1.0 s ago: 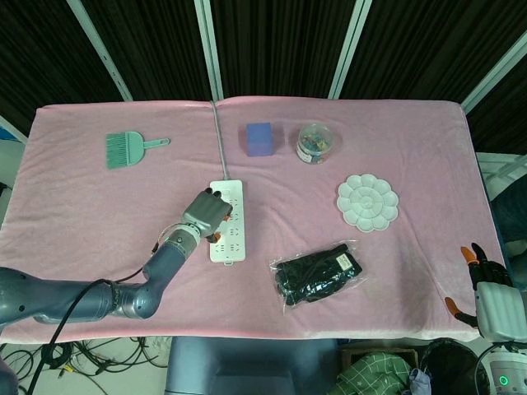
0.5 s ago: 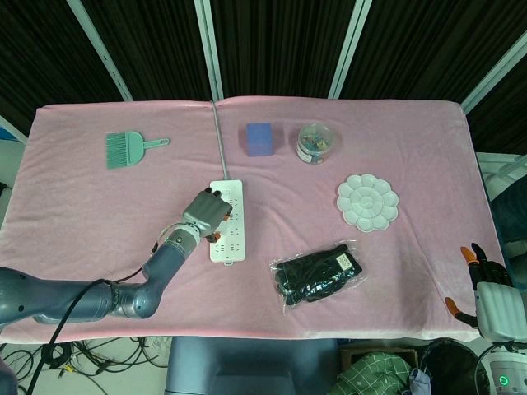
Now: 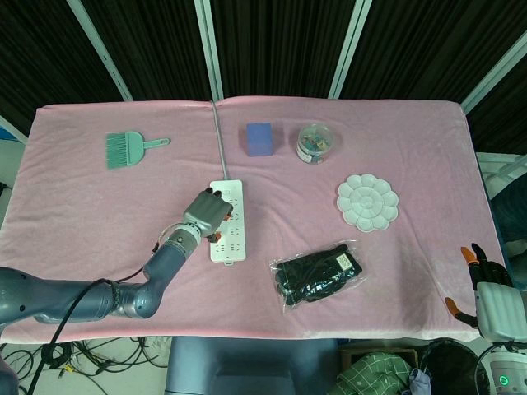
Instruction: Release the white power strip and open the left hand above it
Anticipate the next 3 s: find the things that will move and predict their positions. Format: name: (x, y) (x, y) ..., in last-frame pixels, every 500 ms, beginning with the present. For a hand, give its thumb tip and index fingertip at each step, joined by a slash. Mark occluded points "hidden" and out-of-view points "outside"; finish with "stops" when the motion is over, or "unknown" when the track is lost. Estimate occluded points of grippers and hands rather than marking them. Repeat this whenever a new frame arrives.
left robot hand: (219, 234)/(226, 217) (219, 234)/(226, 217) (220, 234)/(227, 218) (220, 236)/(227, 220) (221, 237)/(227, 222) (223, 238)/(232, 220) (223, 240)/(242, 205)

